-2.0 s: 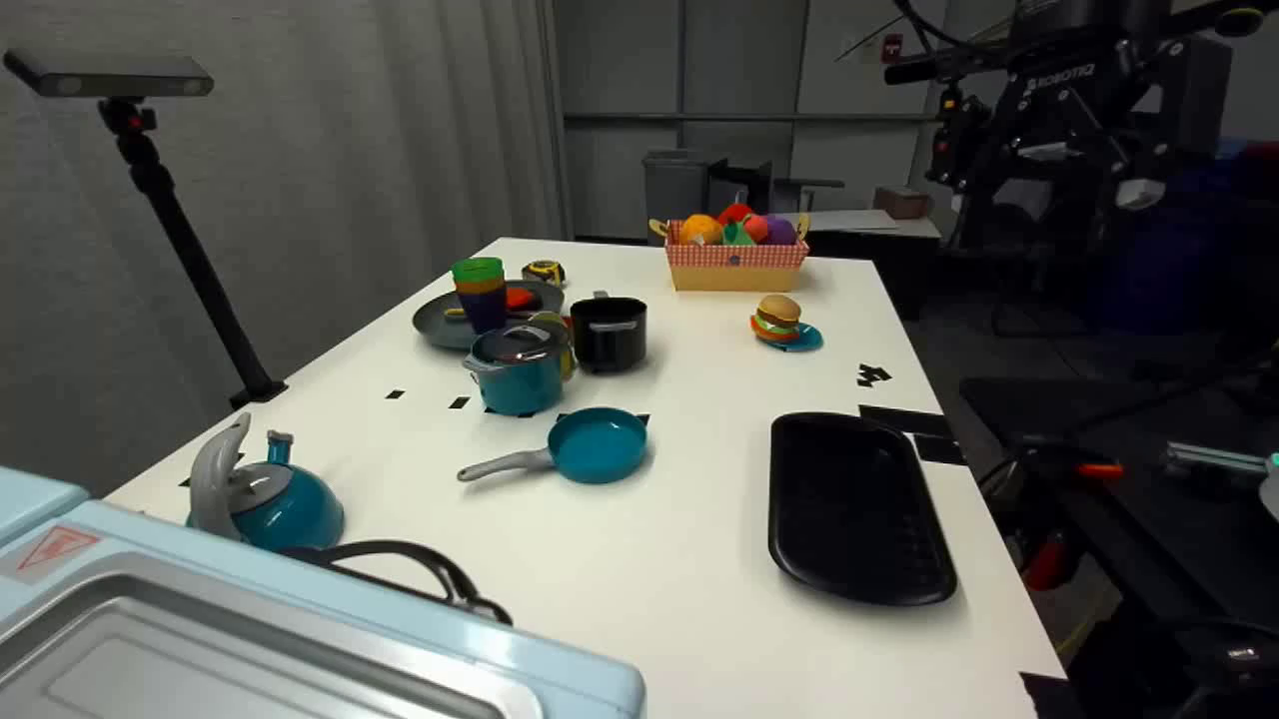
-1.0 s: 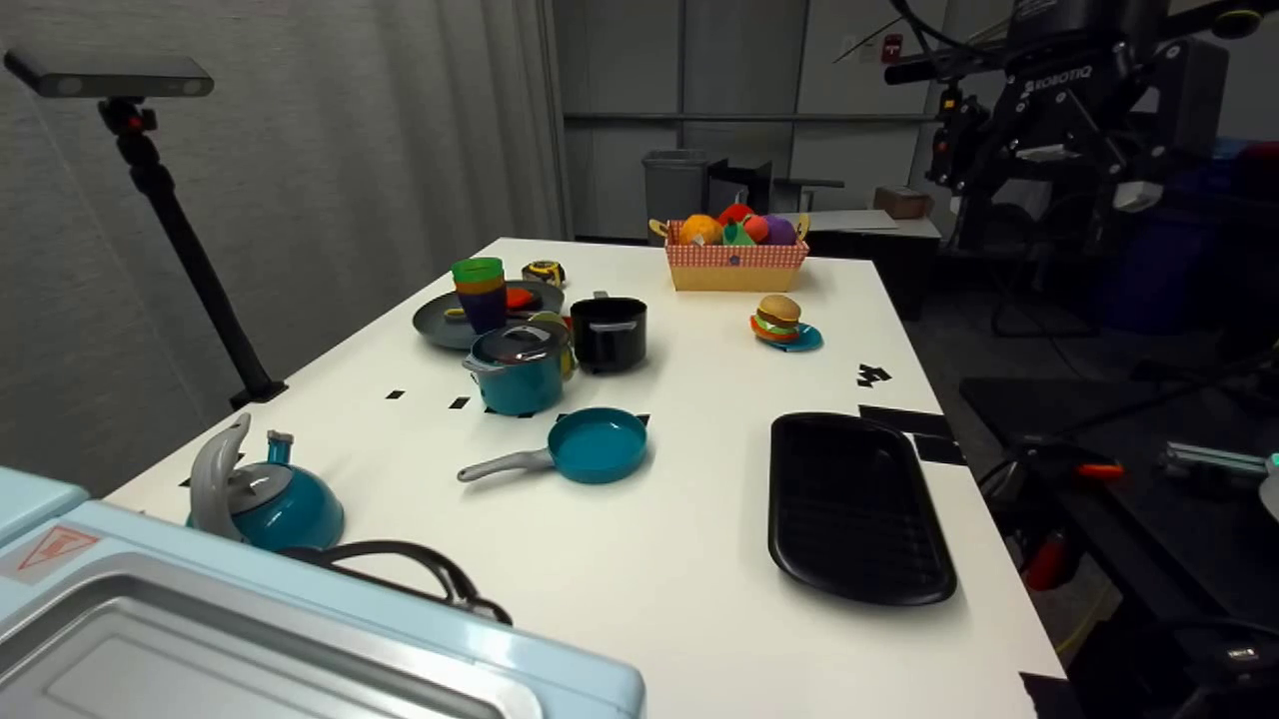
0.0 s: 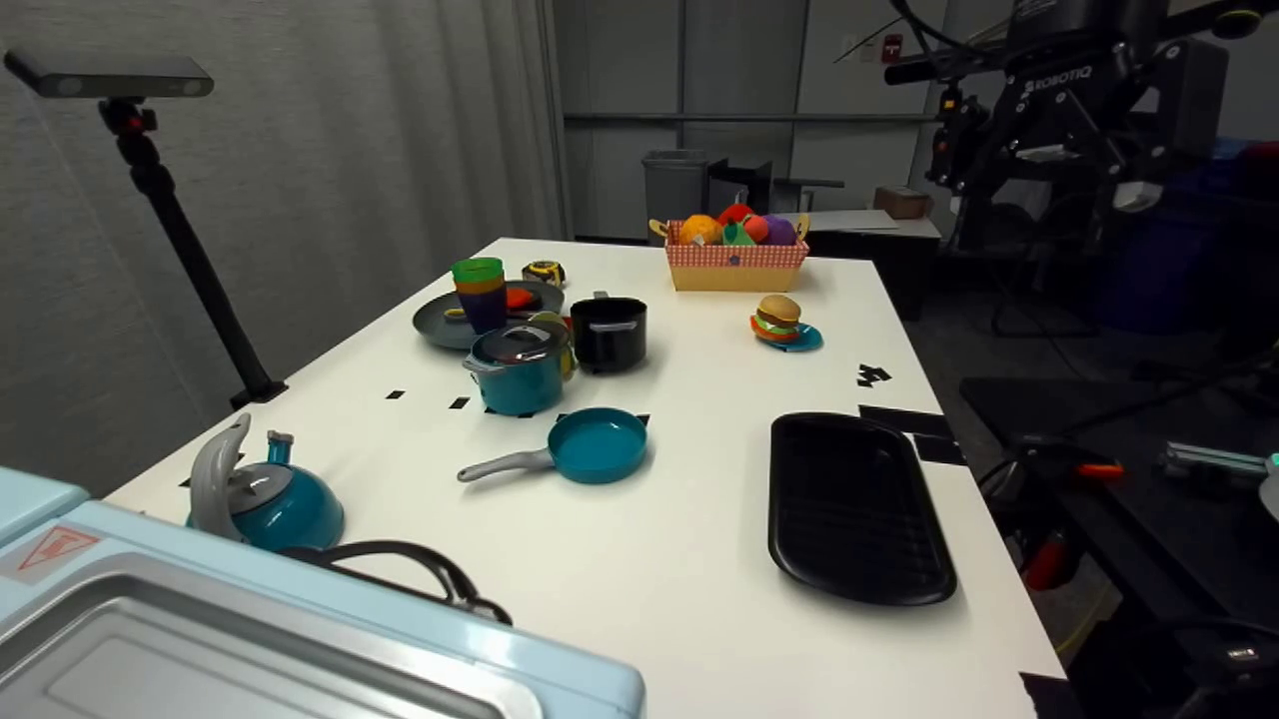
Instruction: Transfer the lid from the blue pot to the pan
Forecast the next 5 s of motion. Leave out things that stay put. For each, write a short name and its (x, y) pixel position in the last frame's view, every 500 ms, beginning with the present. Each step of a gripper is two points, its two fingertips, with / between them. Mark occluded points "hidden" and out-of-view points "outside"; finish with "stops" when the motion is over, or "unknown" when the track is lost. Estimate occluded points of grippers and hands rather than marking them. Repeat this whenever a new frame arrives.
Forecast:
gripper: (970, 248)/(1096, 253) (940, 218)/(1033, 239) (816, 92)/(847, 109) (798, 90)/(824, 108) (796, 95)/(824, 114) (766, 138)/(802, 163) (696, 168)/(708, 194) (675, 169)/(681, 195) (656, 185)/(654, 214) (606, 206)/(590, 242) (585, 209)/(564, 247)

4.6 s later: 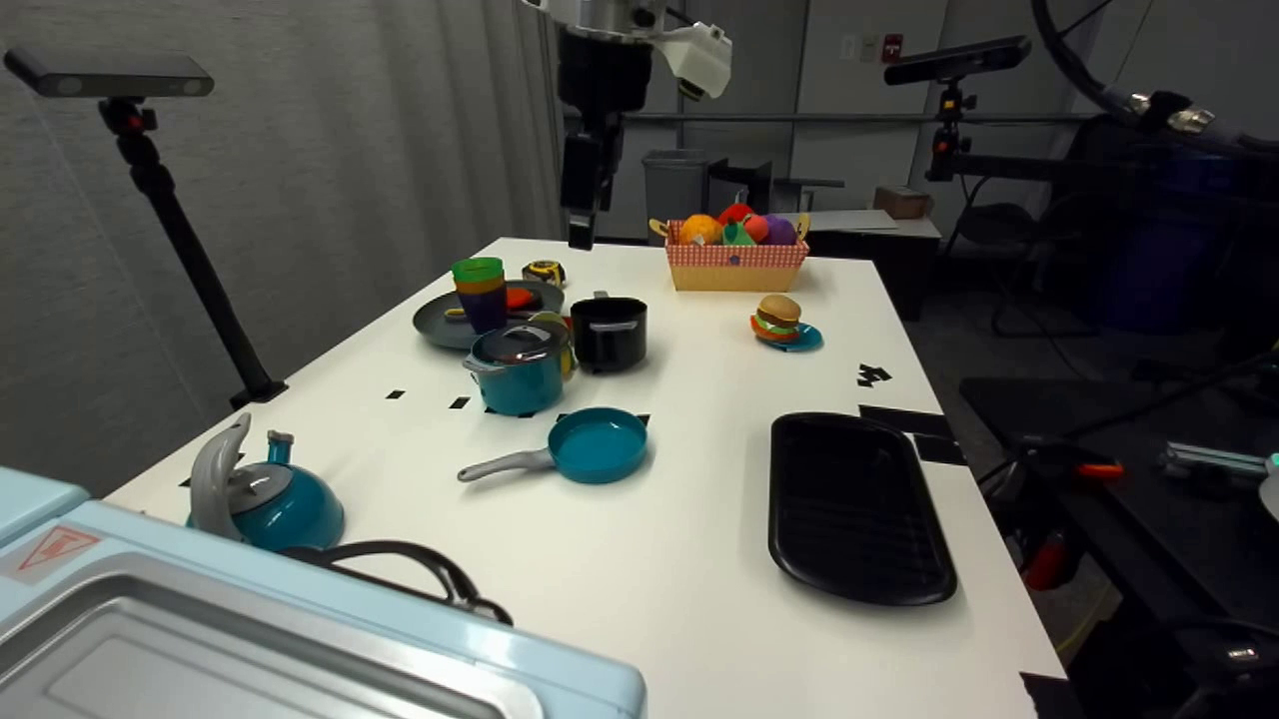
gripper: (599, 208)/(581, 245) (585, 209)/(563, 247) (586, 211)/(564, 248) (587, 223)/(563, 262) (578, 239)/(554, 280) (577, 251)/(552, 293) (569, 269)/(541, 309) (559, 284)/(531, 324) (562, 308)/(534, 348) (544, 307)/(515, 347) (525, 317)/(502, 348)

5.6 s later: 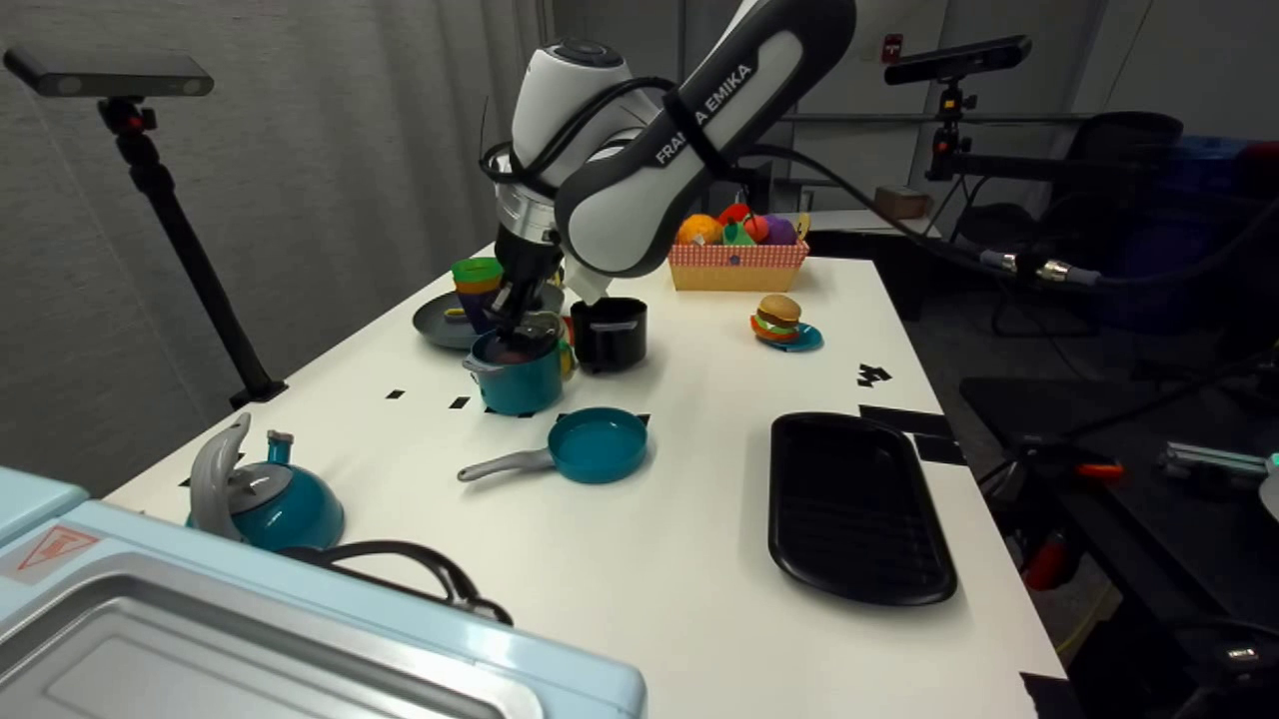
glass pot lid: (518, 336) (516, 322) (571, 347) (630, 374) (634, 395) (623, 415) (606, 437) (595, 439) stops
gripper: (509, 330)/(504, 336) (502, 316)/(497, 322) (519, 304)/(514, 311) (613, 354)/(610, 361) (628, 390)/(626, 397) (609, 401)/(607, 409) (592, 426)/(590, 434) (579, 428)/(576, 436) (582, 412)/(572, 448) (585, 400)/(570, 453) (592, 334)/(576, 382)

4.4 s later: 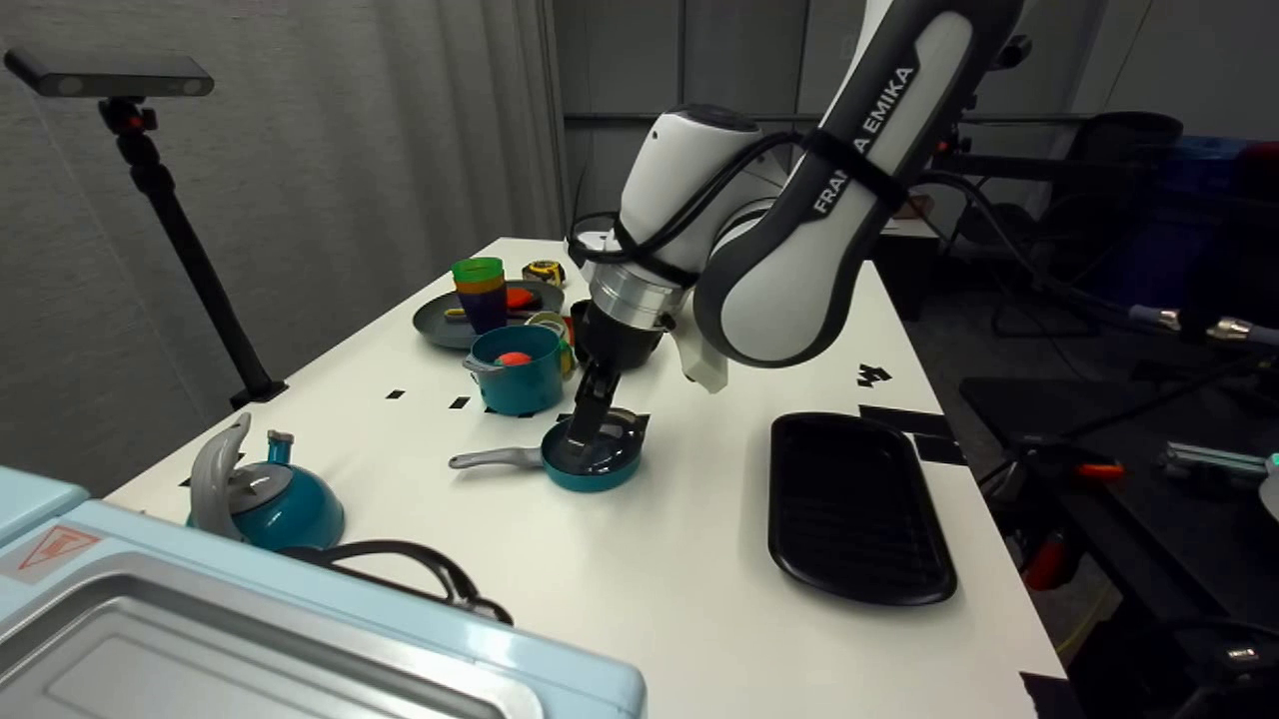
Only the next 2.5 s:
gripper: (586, 400)/(570, 453) (587, 356)/(572, 406) (622, 277)/(610, 322) (639, 271)/(628, 315) stops

